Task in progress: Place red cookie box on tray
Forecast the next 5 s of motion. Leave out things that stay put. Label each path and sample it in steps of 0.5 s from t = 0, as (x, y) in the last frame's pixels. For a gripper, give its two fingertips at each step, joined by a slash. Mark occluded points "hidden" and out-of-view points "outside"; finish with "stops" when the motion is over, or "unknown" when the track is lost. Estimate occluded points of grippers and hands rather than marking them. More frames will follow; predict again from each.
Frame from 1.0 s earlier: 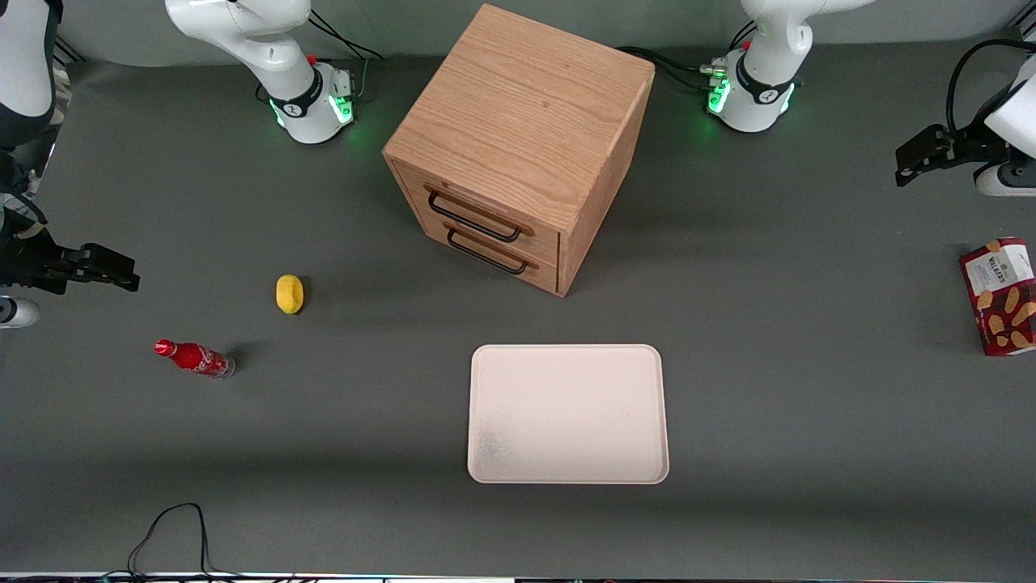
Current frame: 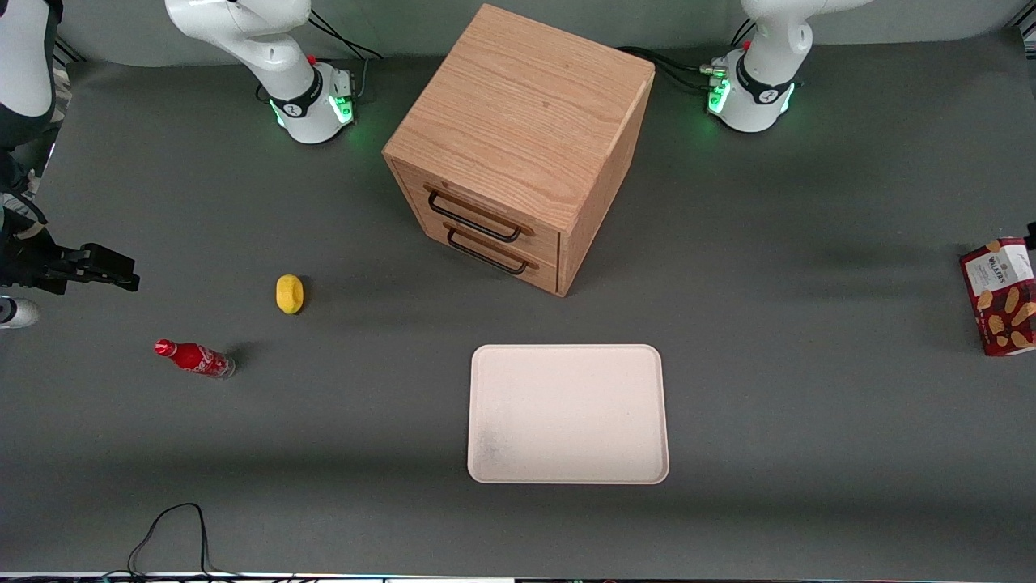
red cookie box: (1002, 296) (1002, 296) (1002, 296) (1008, 295) (1011, 294) (956, 295) (829, 308) (691, 361) (654, 396) (654, 402) (654, 406)
gripper: (1030, 244)/outside (1019, 283)/outside (989, 296)/(1033, 295) (1005, 294)/(1010, 294) (1021, 293)/(1025, 294) (974, 283)/(978, 284) (820, 300)/(824, 300) (677, 364)/(681, 364) (654, 399)/(657, 399) (649, 407)/(660, 406) (649, 413)/(698, 412)

